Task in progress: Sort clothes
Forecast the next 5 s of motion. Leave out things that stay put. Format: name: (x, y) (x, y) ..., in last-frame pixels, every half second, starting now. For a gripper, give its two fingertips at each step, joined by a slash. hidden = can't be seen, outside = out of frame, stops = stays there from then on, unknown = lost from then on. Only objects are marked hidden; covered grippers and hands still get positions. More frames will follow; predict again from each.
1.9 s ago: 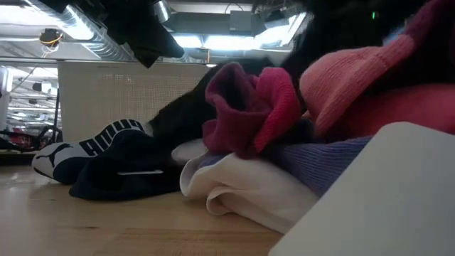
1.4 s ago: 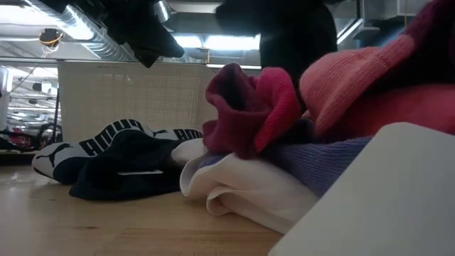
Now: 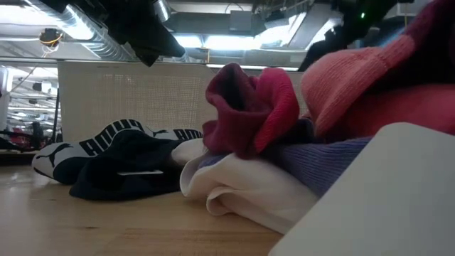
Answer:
robot's right gripper: (324, 40)/(325, 39) (321, 80)/(328, 76) (326, 56)/(337, 57) (377, 41)/(377, 55) outside outside outside outside outside (364, 18)/(364, 17) outside

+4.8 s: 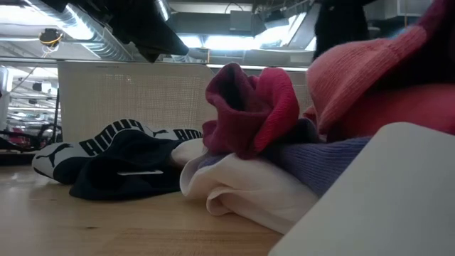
black garment: (341, 39) (331, 36) hidden hidden hidden hidden hidden hidden hidden hidden hidden
robot's left gripper: (186, 52)/(186, 52) (186, 52)/(186, 52) (186, 53)/(186, 52) (186, 53)/(186, 52) (186, 53)/(186, 52) (185, 52)/(185, 52) (185, 52)/(185, 52) (220, 52)/(220, 52) (235, 66)/(235, 66) (229, 79)/(229, 79) (229, 79)/(229, 79)
robot's right gripper: (334, 6)/(334, 6) outside (334, 33)/(335, 32) (333, 76)/(340, 68) (315, 50)/(323, 46) (312, 44)/(304, 52) (321, 66)/(299, 82) (302, 87)/(289, 97) (322, 70)/(299, 94) (341, 81)/(308, 106) (320, 95)/(313, 98)

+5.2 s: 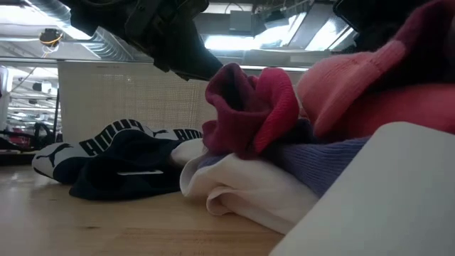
light pink garment: (309, 107) (283, 68) (275, 63) (264, 50) (249, 44) (222, 39) (203, 39) (184, 39) hidden hidden hidden
maroon and pink sock: (377, 65) (358, 76) (354, 79) (351, 81) (341, 82) (327, 80) hidden hidden hidden hidden hidden
teal sock: hidden (344, 31) (340, 39) (333, 31) (317, 34) (291, 30) hidden hidden hidden hidden hidden
robot's left gripper: (229, 79)/(229, 79) (242, 52)/(242, 52) (236, 41)/(236, 39) (238, 37)/(237, 35) (239, 31)/(239, 31) outside outside outside (171, 21)/(172, 21) (165, 57)/(168, 58) (149, 61)/(156, 60)
robot's right gripper: (313, 95)/(311, 95) (258, 32)/(258, 32) (252, 28)/(252, 28) (238, 14)/(238, 14) (235, 3)/(234, 5) outside outside/(270, 4) (273, 2)/(271, 7) (273, 2)/(271, 7) (273, 2)/(271, 7) (275, 7)/(272, 11)

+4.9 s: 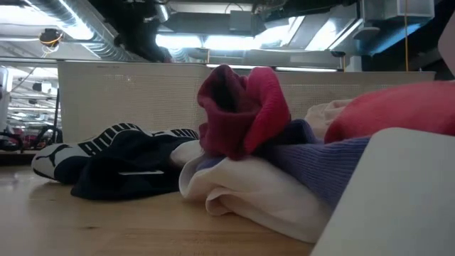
maroon and pink sock: hidden hidden hidden hidden hidden hidden hidden hidden (326, 63) (284, 47) (243, 31)
white perforated basket: (136, 110) (129, 109) (115, 105) (119, 105) (120, 106) (120, 108) stops
robot's left gripper: (153, 60)/(160, 60) (143, 68)/(146, 62) (149, 59)/(151, 56) outside (125, 62)/(114, 48) (130, 95)/(128, 94) (130, 101)/(129, 101) (141, 63)/(137, 58) (135, 27)/(130, 16) (128, 11)/(125, 0) (128, 13)/(125, 3)
robot's right gripper: (275, 6)/(272, 11) (286, 15)/(278, 25) (315, 56)/(305, 67) (363, 81)/(348, 94) (410, 109)/(397, 111) (424, 147)/(409, 144) (412, 144)/(410, 144) (371, 77)/(371, 77) (281, 17)/(281, 17) outside outside

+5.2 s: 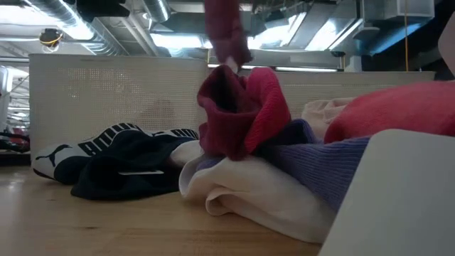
maroon and pink sock: (226, 25) (207, 43) (187, 60) hidden hidden hidden hidden hidden hidden hidden hidden
robot's left gripper: (128, 13)/(125, 3) (127, 17)/(124, 7) (126, 19)/(123, 9) (126, 19)/(123, 9) (126, 27)/(124, 17) (126, 38)/(124, 29) stops
robot's right gripper: outside outside (173, 42)/(180, 42) (200, 15)/(208, 15) (228, 26)/(230, 27) (326, 36)/(309, 41) (396, 100)/(369, 98) (417, 144)/(384, 138) (399, 141)/(398, 141) (364, 69)/(363, 69) outside

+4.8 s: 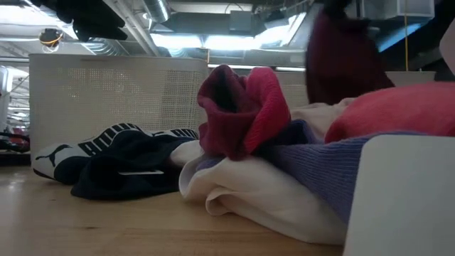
dark burgundy garment: (345, 68) (258, 43) (223, 43) (188, 44) hidden hidden hidden hidden hidden hidden hidden
robot's right gripper: (316, 21)/(316, 21) outside outside outside (187, 31)/(189, 31) (187, 18)/(197, 17) outside/(249, 7) (329, 3)/(318, 17) (353, 60)/(342, 82) (359, 97)/(344, 119) (322, 124)/(316, 132)

